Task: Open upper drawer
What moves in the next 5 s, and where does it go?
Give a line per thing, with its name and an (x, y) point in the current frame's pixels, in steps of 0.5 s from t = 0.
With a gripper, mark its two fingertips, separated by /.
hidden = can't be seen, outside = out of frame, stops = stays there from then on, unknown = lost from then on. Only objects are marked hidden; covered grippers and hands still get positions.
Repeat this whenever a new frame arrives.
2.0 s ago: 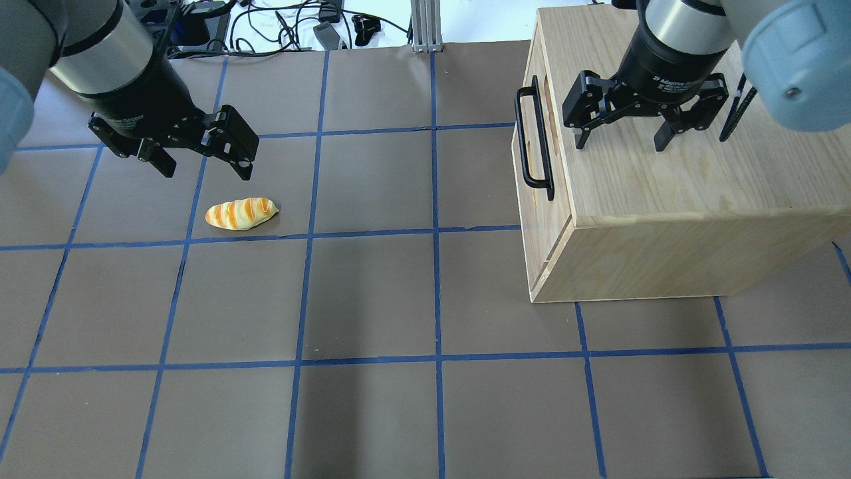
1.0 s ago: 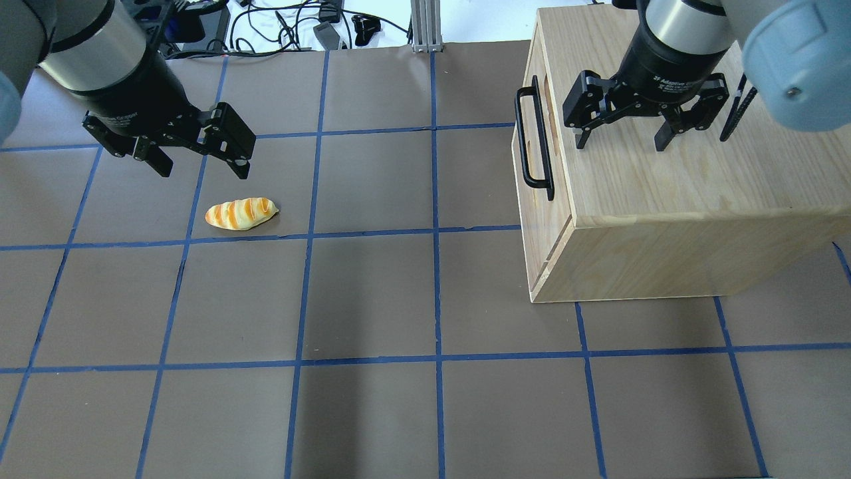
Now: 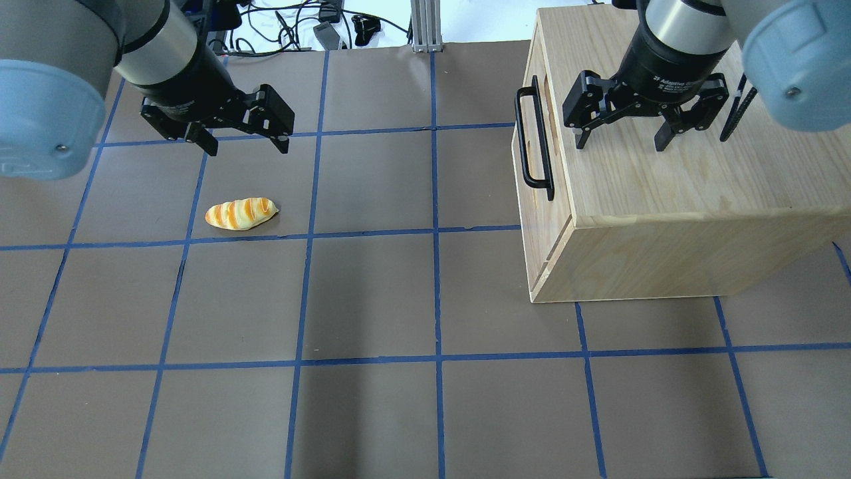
robot's left gripper: (219, 150)/(284, 148) (294, 145)/(355, 136) (372, 146)/(429, 128) (414, 155)/(470, 131) (443, 152)/(498, 126) (462, 155)/(517, 128) (471, 161)/(525, 134) (474, 164)/(528, 138) (480, 168)/(534, 144) (477, 168)/(531, 146) (465, 160)/(521, 142)

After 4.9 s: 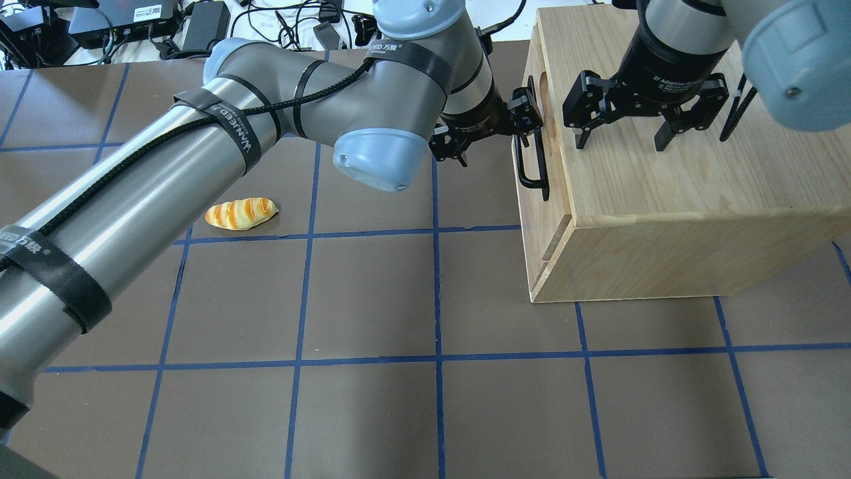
wooden upper drawer with black handle: (545, 146) (540, 146) (532, 146) (523, 146) (514, 146) (507, 146) (502, 146) stops
robot's left gripper: (467, 161)/(522, 143) (454, 152)/(509, 135) (434, 143)/(489, 128) (410, 136)/(465, 122) (389, 129)/(443, 116) (373, 126)/(427, 113) (361, 124)/(415, 112) (353, 123)/(408, 111) (328, 107)/(389, 96) (226, 96)/(293, 90) (171, 126)/(242, 122)

